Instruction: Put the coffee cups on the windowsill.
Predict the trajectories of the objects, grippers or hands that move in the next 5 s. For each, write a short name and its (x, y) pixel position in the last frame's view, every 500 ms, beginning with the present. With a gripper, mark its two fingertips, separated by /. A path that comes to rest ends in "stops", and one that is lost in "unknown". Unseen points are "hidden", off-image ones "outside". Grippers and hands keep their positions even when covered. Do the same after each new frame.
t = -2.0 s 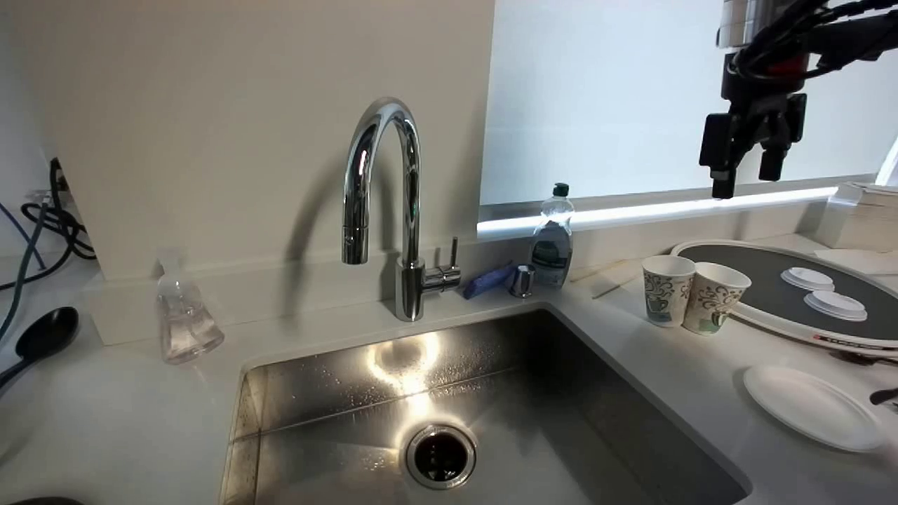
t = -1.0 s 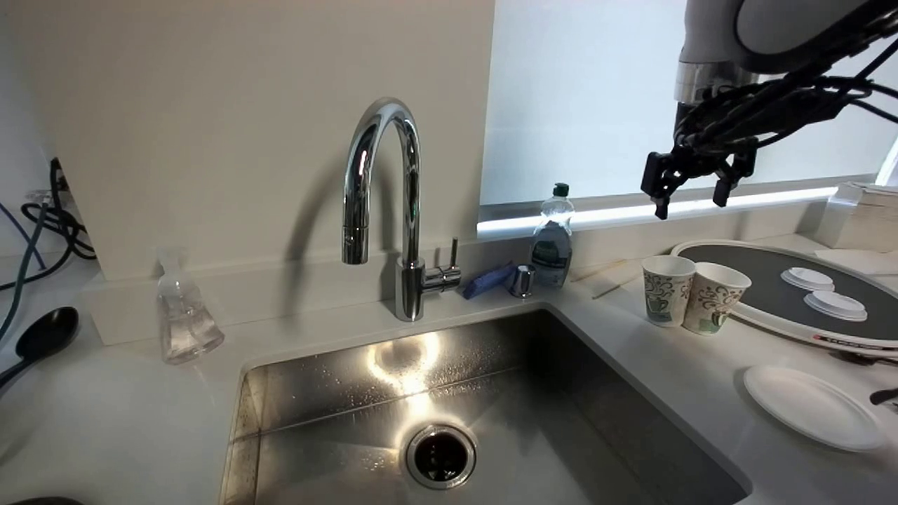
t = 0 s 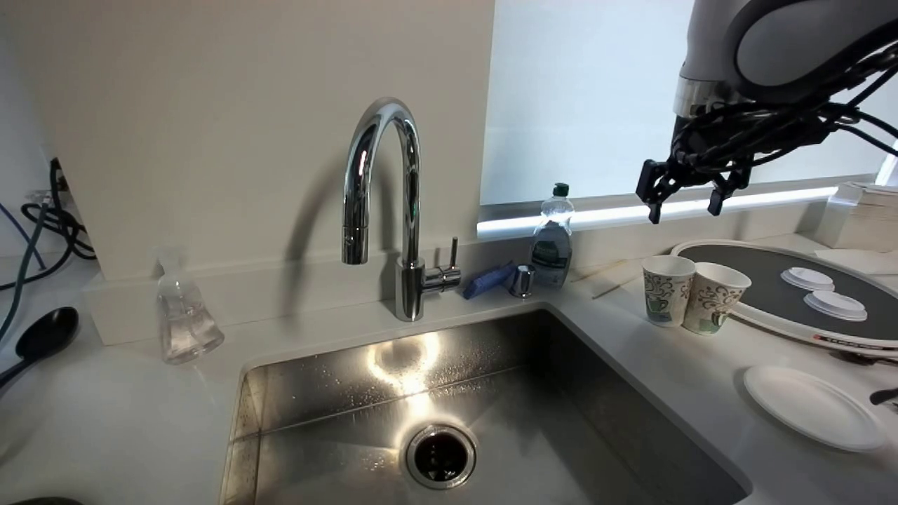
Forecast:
gripper: (711, 212)/(657, 221) (718, 222)/(664, 229) (718, 237)/(664, 241) (710, 251)/(666, 254) (709, 259)/(666, 262) (694, 263)/(678, 264) (686, 261)/(686, 261) (690, 262)/(681, 263) (706, 268)/(667, 270) (712, 268)/(659, 270) (699, 268)/(658, 268)

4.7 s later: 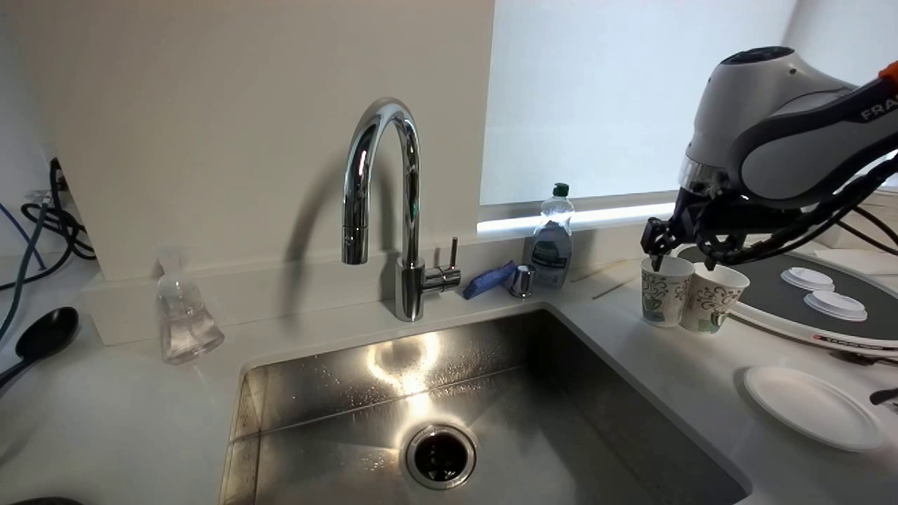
patterned paper cup: (666, 290) (666, 290) (665, 290) (663, 289) (657, 286) (651, 282) (644, 258) (629, 228) (615, 213) (610, 205) (604, 197)
gripper: (707, 266)/(657, 268) (696, 269)/(659, 270) (694, 269)/(659, 270) (692, 268)/(658, 268) (686, 267)/(658, 267) (672, 268)/(671, 268) (667, 246)/(665, 246) (654, 212)/(652, 212) (635, 199)/(634, 199) (632, 193)/(630, 193) (626, 184)/(625, 183)

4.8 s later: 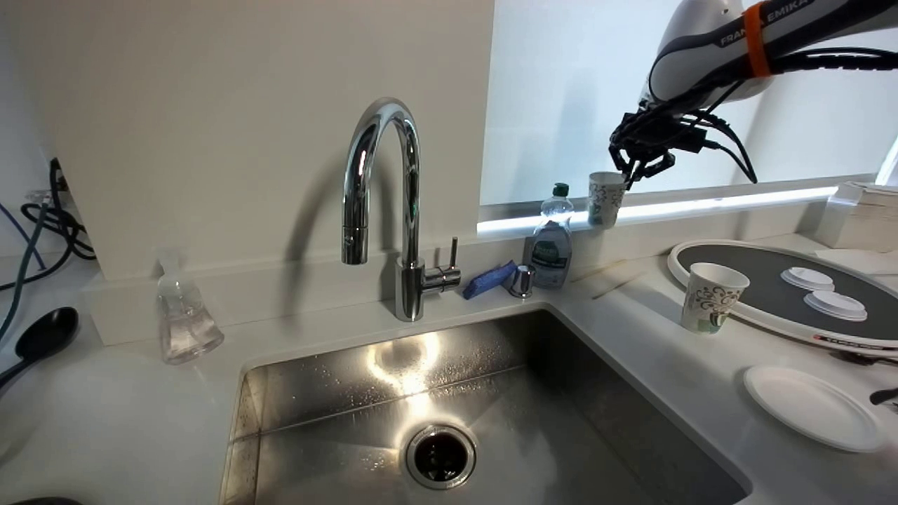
patterned paper cup: (606, 199) (601, 194) (594, 197) stops
gripper: (628, 189)/(627, 188) (623, 182)/(621, 182) (613, 189)/(611, 189) (610, 188)/(609, 188) (612, 194)/(601, 192) (621, 190)/(588, 184) (625, 177)/(587, 168) (638, 153)/(599, 143) (661, 141)/(617, 133) (714, 158)/(662, 157) (774, 192)/(716, 195)

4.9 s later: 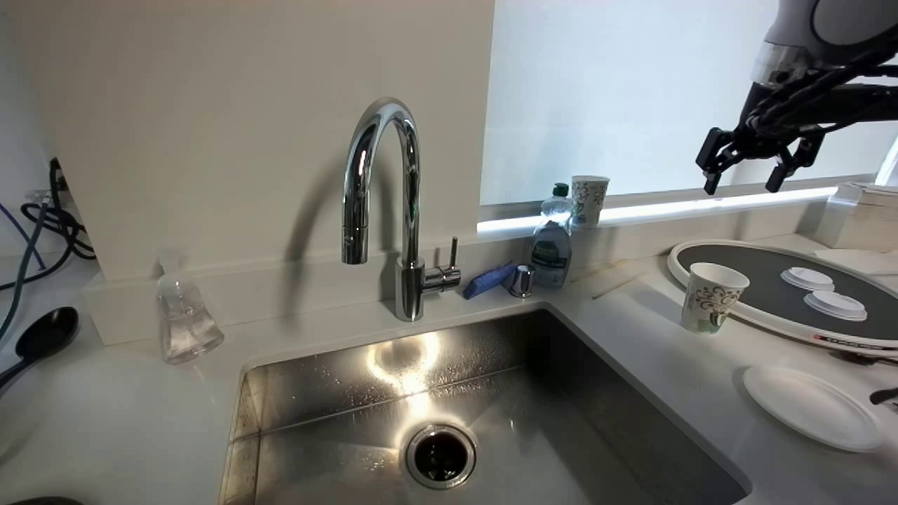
patterned paper cup: (713, 297) (713, 297) (713, 297) (713, 297) (713, 297) (713, 297) (713, 298) (714, 297) (706, 264) (684, 237) (663, 213)
gripper: (769, 190)/(712, 192) (777, 196)/(718, 199) (793, 225)/(732, 228) (802, 252)/(738, 251) (787, 271)/(725, 263) (783, 283)/(728, 272) (767, 293)/(741, 287) (746, 286)/(744, 286) (736, 253)/(734, 253) (718, 221)/(716, 220) (688, 203)/(686, 202)

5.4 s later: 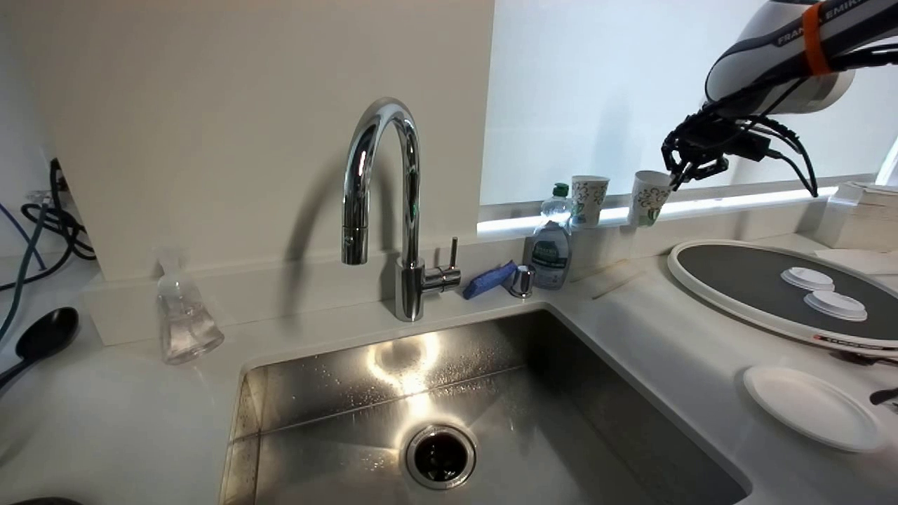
patterned paper cup: (650, 198) (646, 196) (643, 195) (640, 194) (636, 196) (632, 196) (627, 195) stops
gripper: (675, 189)/(674, 189) (671, 185)/(669, 185) (670, 183)/(668, 183) (663, 185)/(662, 184) (660, 186)/(659, 185) (656, 186)/(654, 186) (650, 184)/(648, 184) (645, 184)/(643, 183) (650, 185)/(629, 181) (660, 177)/(623, 168) (663, 164)/(626, 155)

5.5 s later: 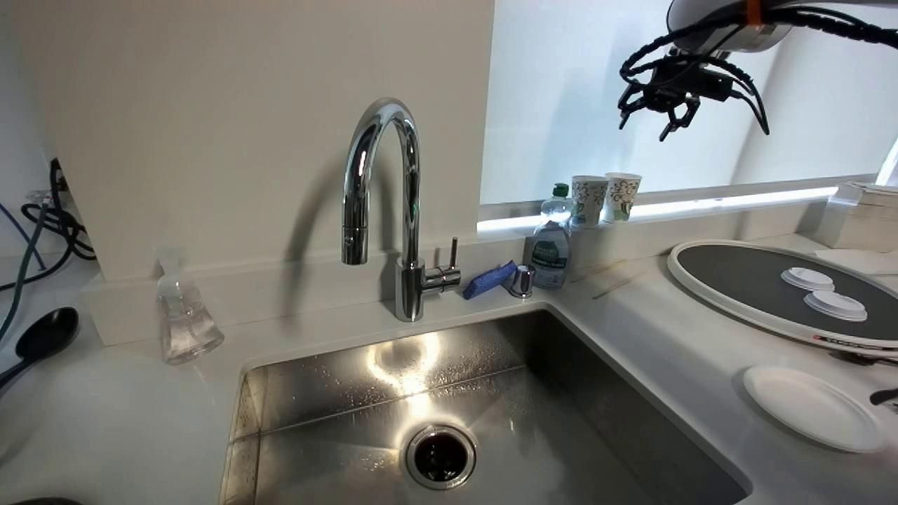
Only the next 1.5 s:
gripper: (661, 139)/(624, 129) (664, 131)/(628, 120) (679, 135)/(644, 129) (685, 138)/(651, 133)

